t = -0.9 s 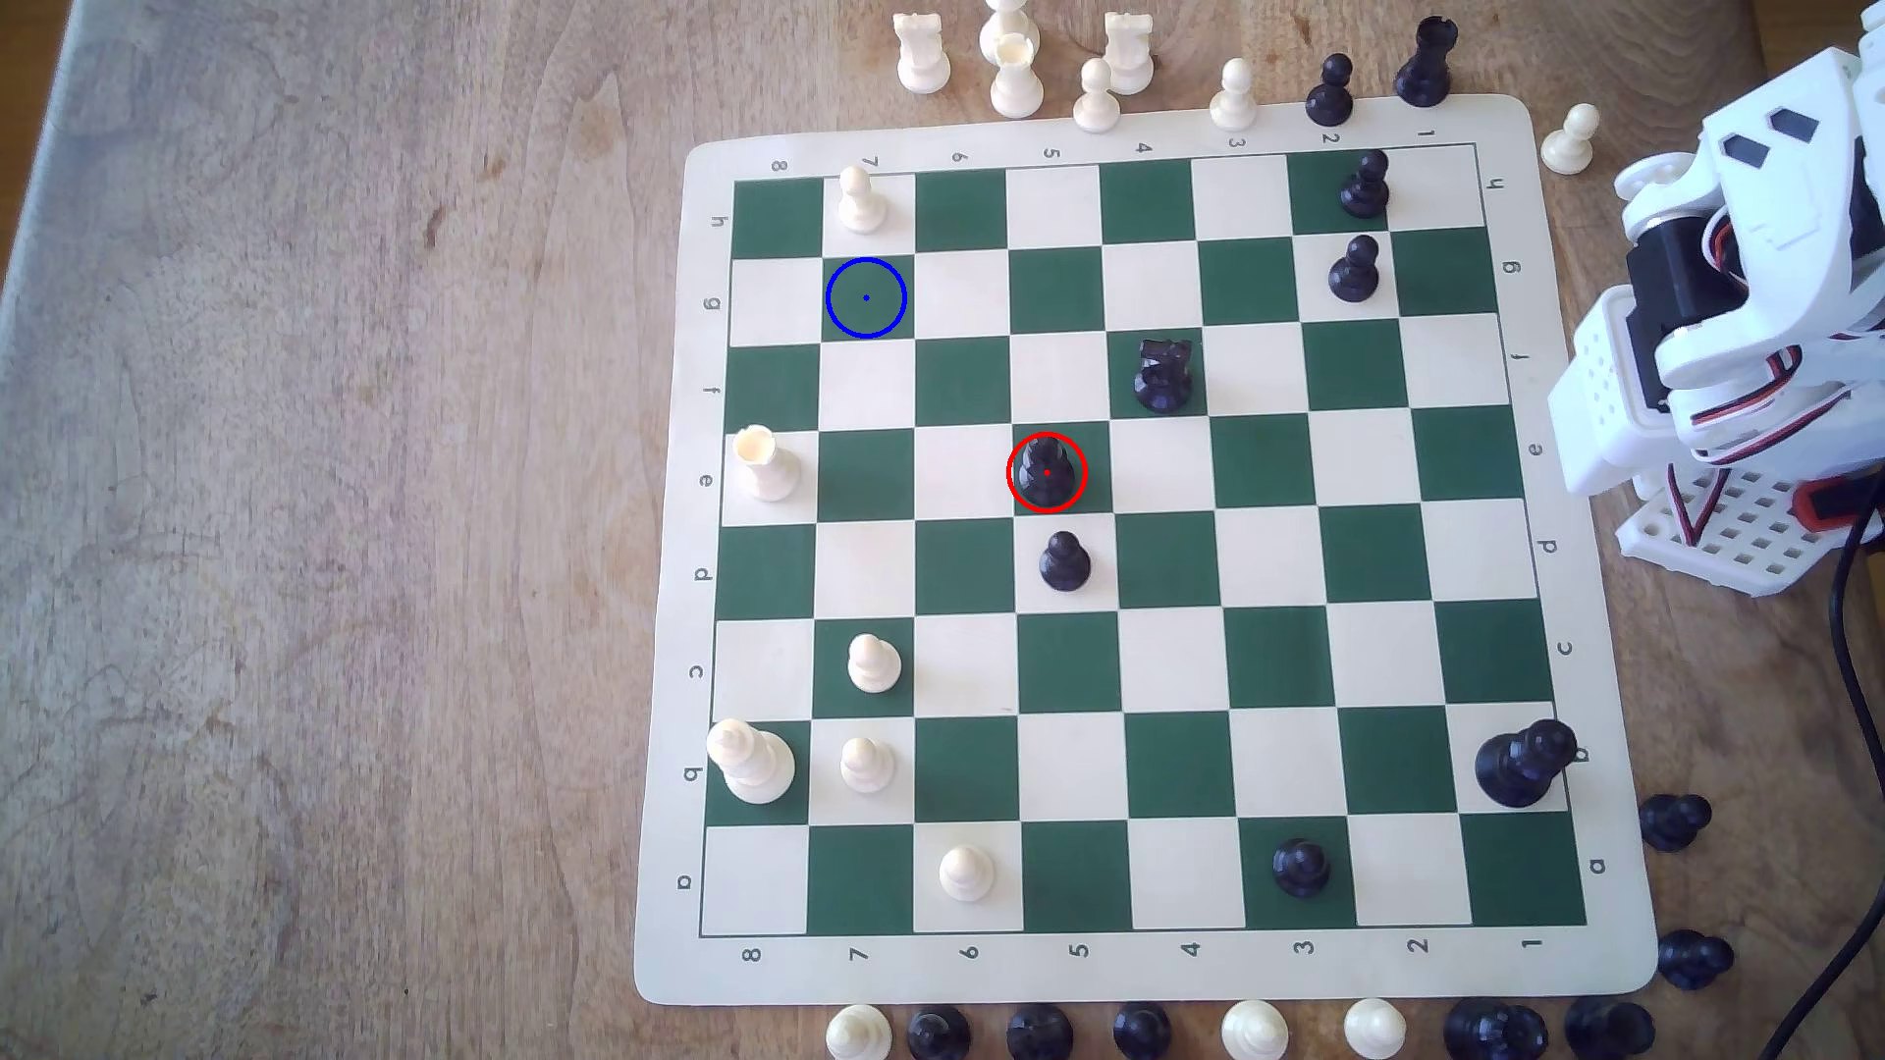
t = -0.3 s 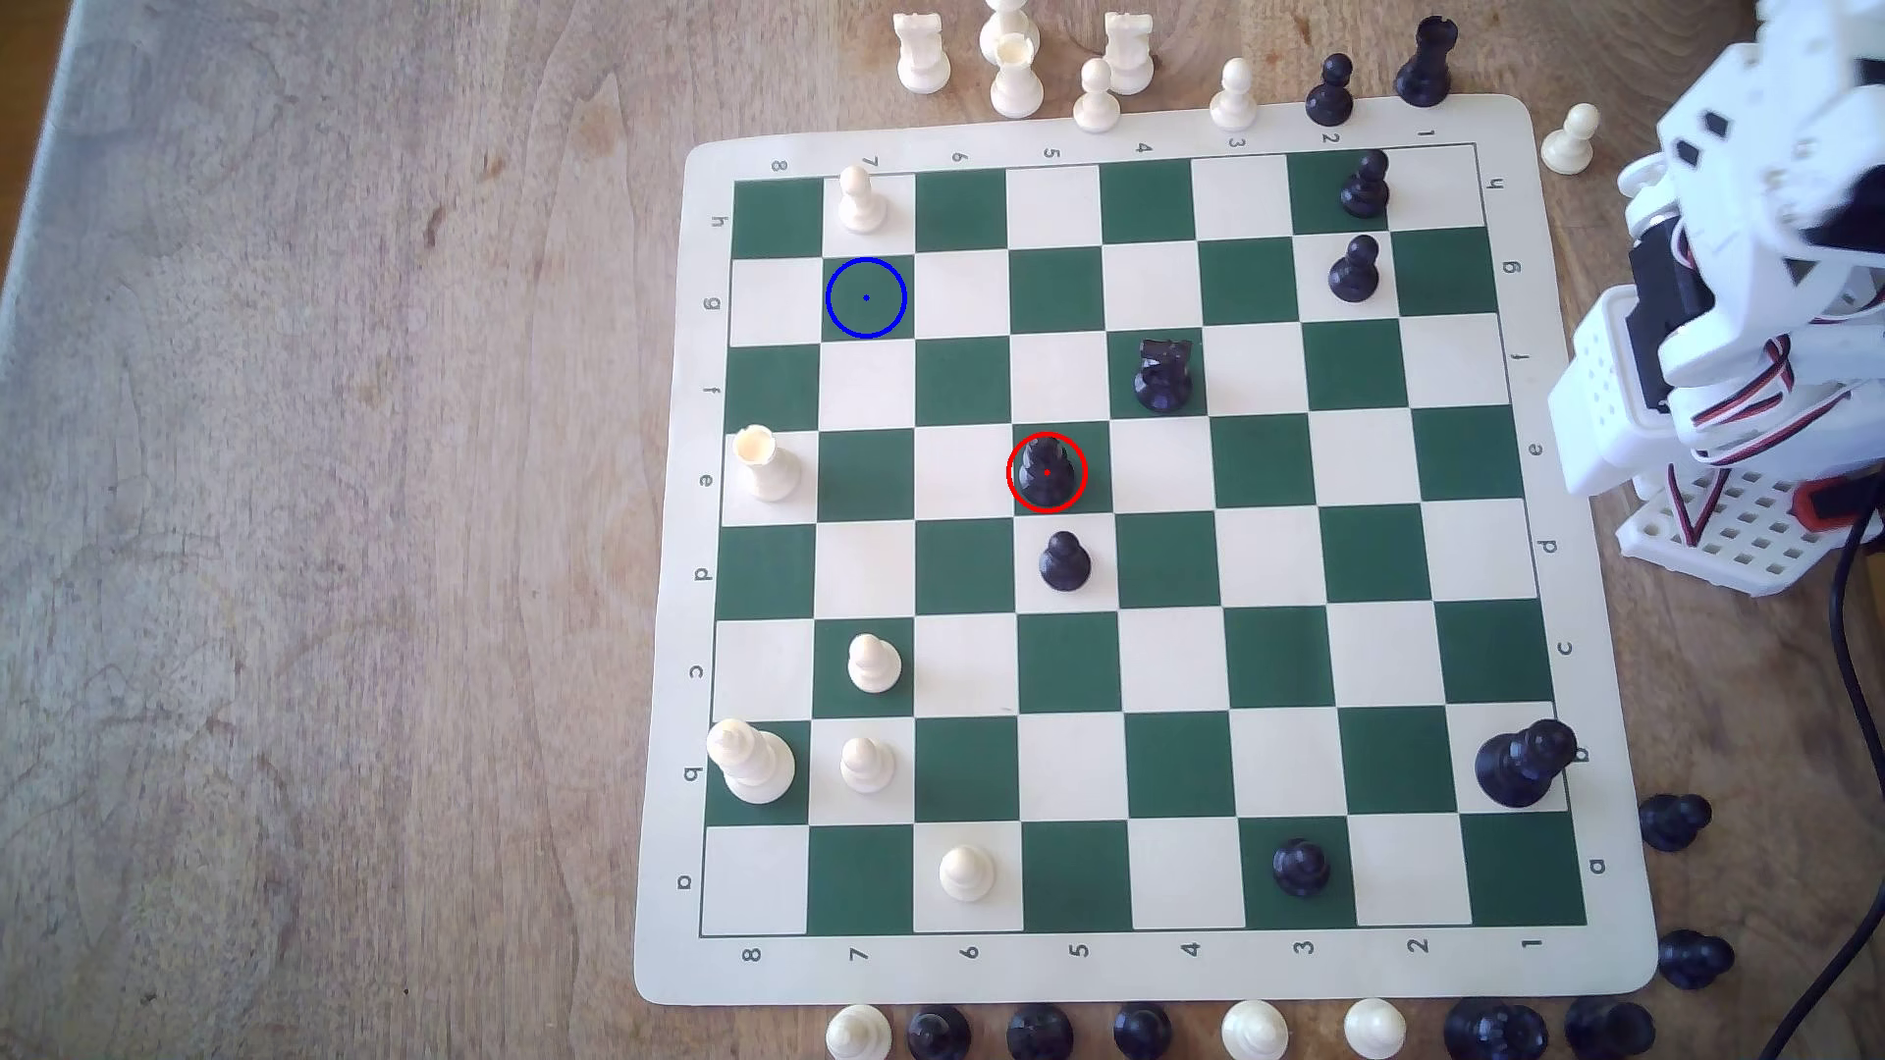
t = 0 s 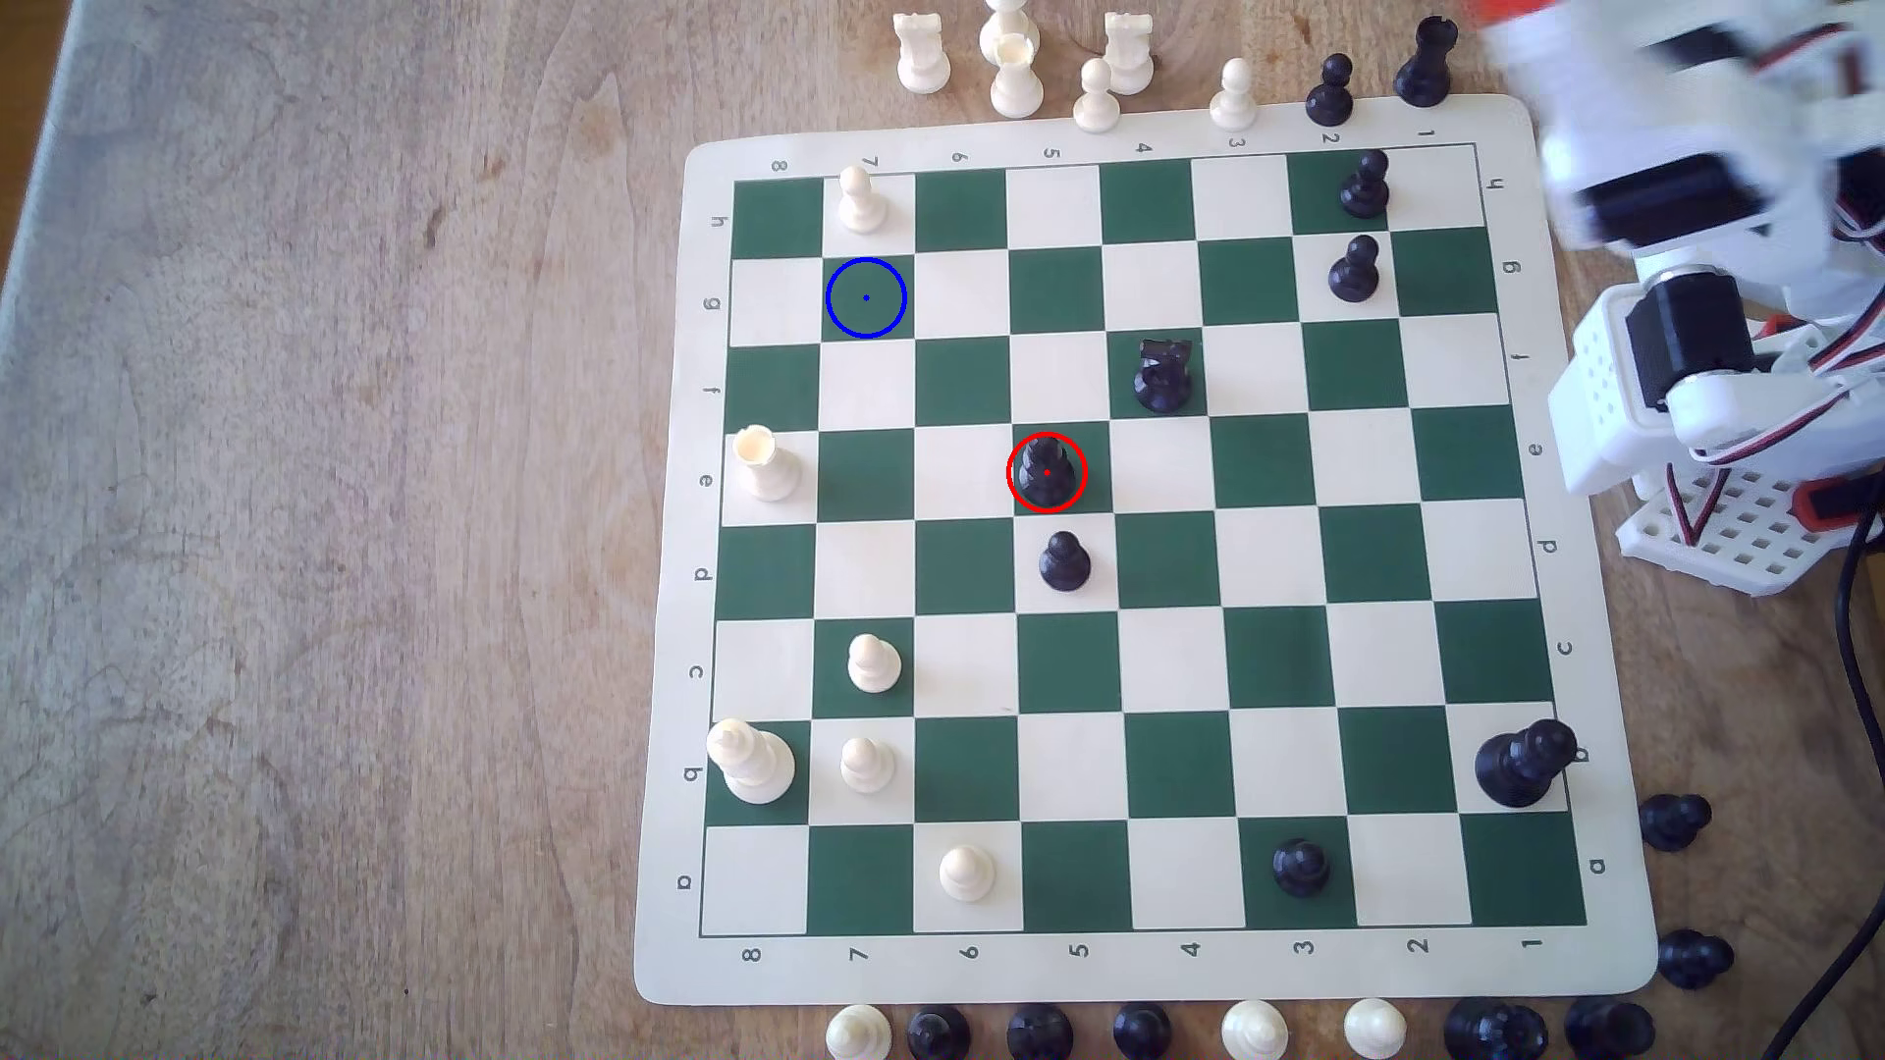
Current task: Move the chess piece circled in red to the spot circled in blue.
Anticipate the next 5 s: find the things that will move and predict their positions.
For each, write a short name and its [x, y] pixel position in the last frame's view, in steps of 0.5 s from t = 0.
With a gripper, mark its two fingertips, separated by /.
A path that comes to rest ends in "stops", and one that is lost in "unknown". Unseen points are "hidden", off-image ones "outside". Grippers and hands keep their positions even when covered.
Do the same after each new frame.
gripper: [1383, 8]/[1383, 7] [1110, 241]/[1110, 241] [1119, 370]/[1119, 370] [1115, 394]/[1113, 385] [1070, 425]/[1069, 372] [1052, 448]/[1053, 401] [1032, 471]/[1035, 423] [1016, 467]/[1019, 426] [1038, 478]/[1040, 441] [1036, 487]/[1037, 453] [1036, 487]/[1037, 467]

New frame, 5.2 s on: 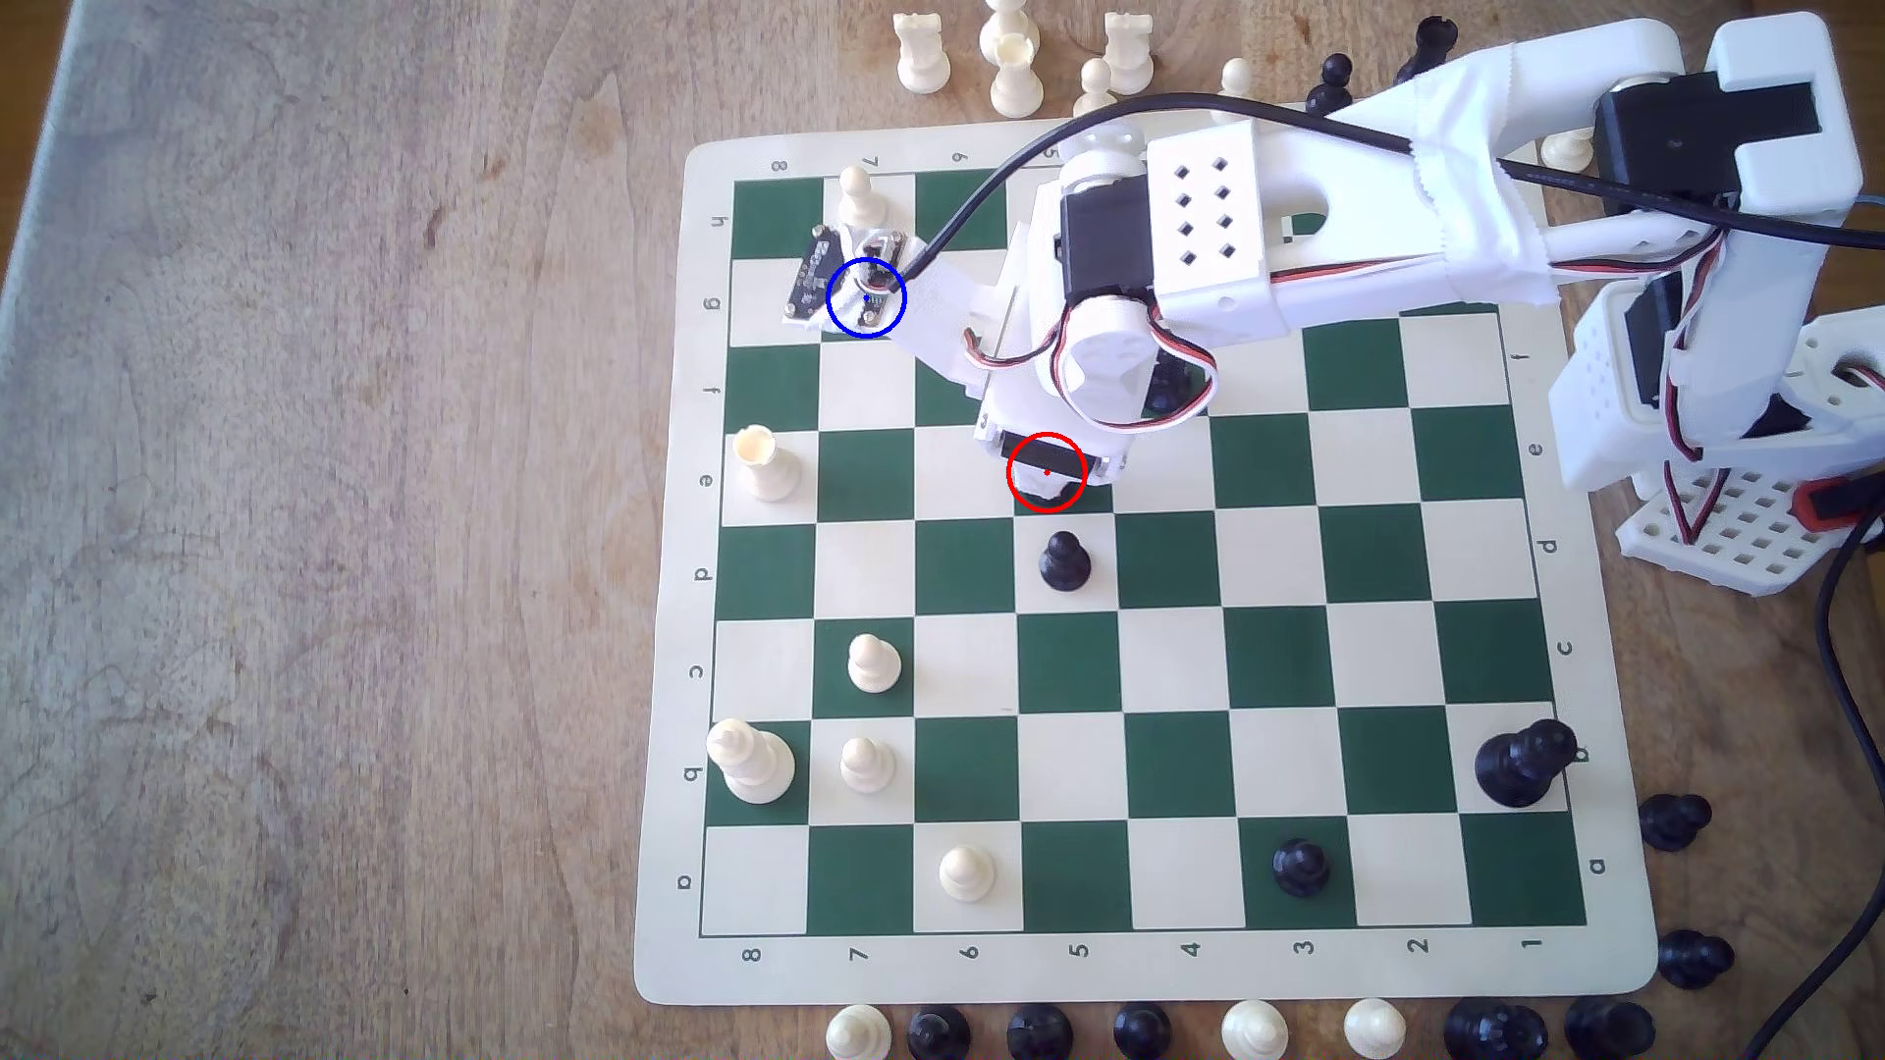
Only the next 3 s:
black chess piece: [1049, 468] [988, 399] [916, 323] [893, 298] [881, 291] stops
gripper: [1041, 487]/[1042, 468] [981, 406]/[984, 387] [911, 326]/[915, 308] [879, 309]/[884, 292] [874, 294]/[880, 278] [870, 293]/[876, 277] [855, 297]/[861, 281]

